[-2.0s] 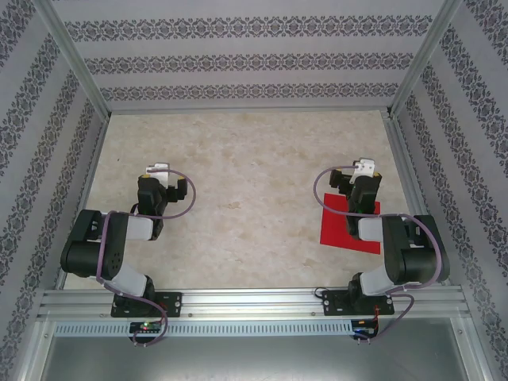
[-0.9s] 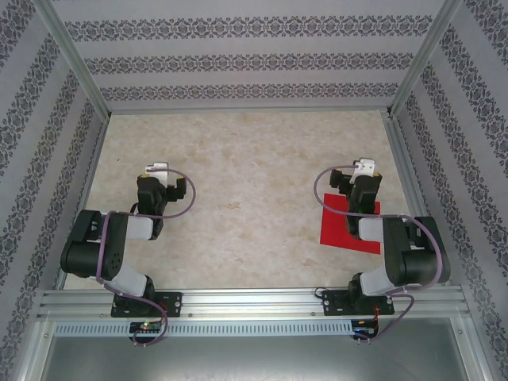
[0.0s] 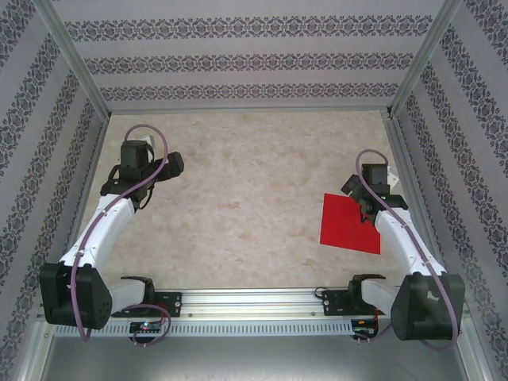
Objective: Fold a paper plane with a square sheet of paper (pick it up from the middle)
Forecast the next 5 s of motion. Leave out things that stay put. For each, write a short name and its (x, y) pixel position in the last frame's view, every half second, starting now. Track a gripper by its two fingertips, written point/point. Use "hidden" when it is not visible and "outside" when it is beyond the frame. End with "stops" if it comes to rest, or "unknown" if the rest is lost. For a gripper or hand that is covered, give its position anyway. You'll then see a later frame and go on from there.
red square sheet of paper: (351, 223) (351, 223) (323, 209) (291, 199) (286, 199) (286, 199) (285, 199) (280, 200) (272, 202) (264, 204) (266, 206)
robot's left gripper: (149, 168)/(176, 160) (153, 173)/(180, 165) (157, 174)/(183, 166) (158, 174)/(184, 167) (160, 175)/(186, 168) (166, 178)/(190, 171) (166, 179)/(191, 172) (167, 179)/(191, 172) (194, 186)/(217, 181) (221, 202)/(243, 197) (223, 201)/(243, 195)
robot's right gripper: (352, 186)/(376, 204) (334, 205)/(355, 223) (311, 196)/(332, 211) (256, 198)/(280, 202) (271, 189)/(297, 187) (269, 199)/(294, 193) (269, 200)/(293, 195) (273, 198)/(289, 195) (254, 192)/(261, 195) (255, 197)/(267, 201) (267, 199)/(282, 201)

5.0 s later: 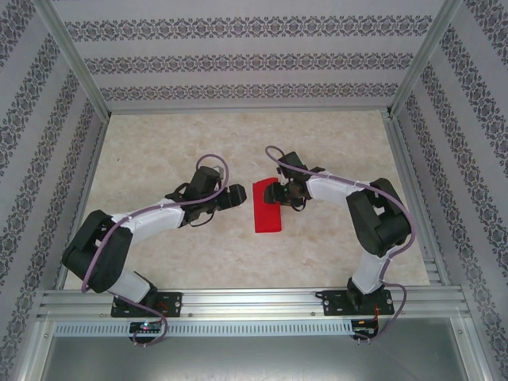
robot's left gripper: (224, 201)/(243, 195) (232, 202)/(249, 197) (242, 201)/(251, 197) (246, 193)/(252, 191) (235, 196)/(242, 193) (235, 196)/(241, 194) (243, 200)/(247, 198) (253, 197)/(254, 197) (257, 200)/(257, 200) stops
robot's right gripper: (267, 200)/(283, 202) (267, 202)/(283, 203) (266, 203)/(283, 204) (267, 204)/(283, 204) (267, 204)/(283, 204) (267, 204)/(284, 204) (267, 205)/(284, 205) (267, 205)/(284, 205) (267, 205)/(285, 205) (266, 204)/(284, 204) (273, 190)/(290, 194)

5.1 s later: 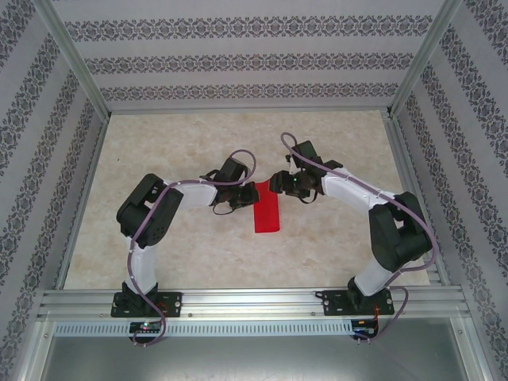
robot's right gripper: (272, 188)/(286, 192) (264, 199)/(265, 200) (269, 200)/(270, 200) (273, 200)/(274, 200) (272, 191)/(273, 191) (270, 192)/(271, 192) (280, 179)/(281, 180) (271, 183)/(271, 183) (287, 172)/(287, 173) (270, 201)/(271, 202) (272, 209)/(273, 210)

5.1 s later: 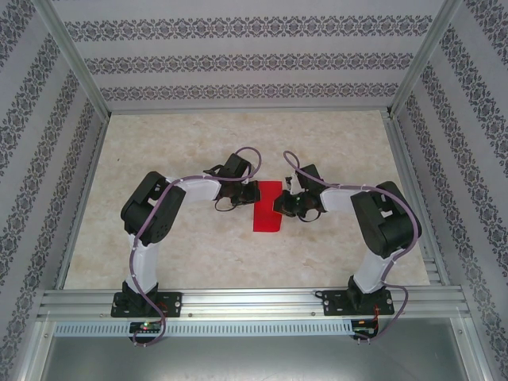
red square sheet of paper: (268, 206) (268, 206) (268, 206) (268, 206) (268, 206) (268, 206) (268, 206) (263, 205) (257, 204) stops
robot's left gripper: (256, 201)/(256, 201) (256, 202)/(256, 202) (256, 202)/(256, 202) (256, 202)/(256, 202) (256, 202)/(256, 202) (256, 202)/(256, 202) (258, 198)/(258, 198) (245, 201)/(251, 200) (215, 215)/(225, 213) (230, 219)/(237, 218) (257, 218)/(257, 218)
robot's right gripper: (273, 210)/(274, 210) (270, 223)/(271, 224) (270, 227)/(271, 228) (266, 214)/(267, 215) (265, 218)/(266, 218) (275, 226)/(276, 227) (279, 213)/(280, 214) (266, 222)/(267, 222) (244, 220)/(246, 220) (253, 194)/(254, 194) (262, 207)/(262, 207)

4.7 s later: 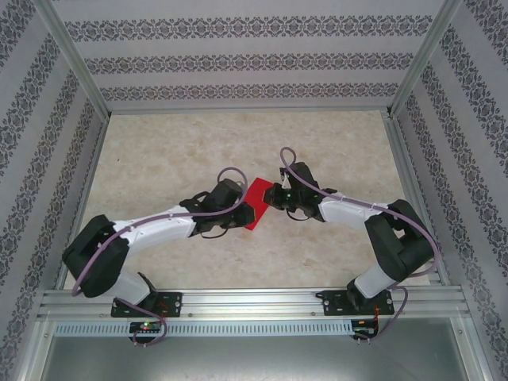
robot's left gripper: (248, 218)/(252, 217) (256, 220)/(256, 220) (257, 220)/(258, 220) (257, 220)/(258, 220) (257, 221)/(257, 221) (257, 222)/(257, 222) (257, 223)/(258, 223) (257, 224)/(257, 224) (268, 214)/(268, 213) (269, 211)/(269, 211) (265, 217)/(266, 217)
robot's right gripper: (263, 199)/(263, 199) (262, 207)/(262, 207) (261, 209)/(261, 209) (261, 209)/(261, 209) (263, 205)/(263, 205) (269, 194)/(269, 194) (283, 176)/(283, 176) (270, 192)/(270, 192) stops

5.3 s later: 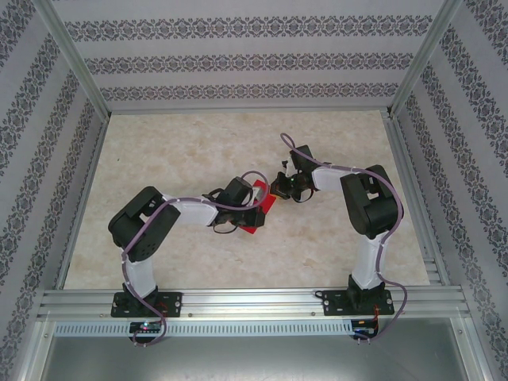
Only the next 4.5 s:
red square sheet of paper: (254, 206) (254, 206) (254, 206) (254, 206) (254, 211) (254, 218) stops
robot's left gripper: (263, 223)/(263, 223) (256, 232)/(256, 232) (239, 219)/(242, 219) (193, 219)/(208, 211) (189, 220)/(206, 211) (200, 226)/(216, 218) (226, 235)/(243, 229) (235, 238)/(253, 233) stops
robot's right gripper: (271, 194)/(271, 194) (270, 194)/(271, 195) (265, 194)/(265, 194) (240, 201)/(243, 202) (236, 219)/(242, 218) (245, 205)/(253, 205) (254, 205)/(263, 206) stops

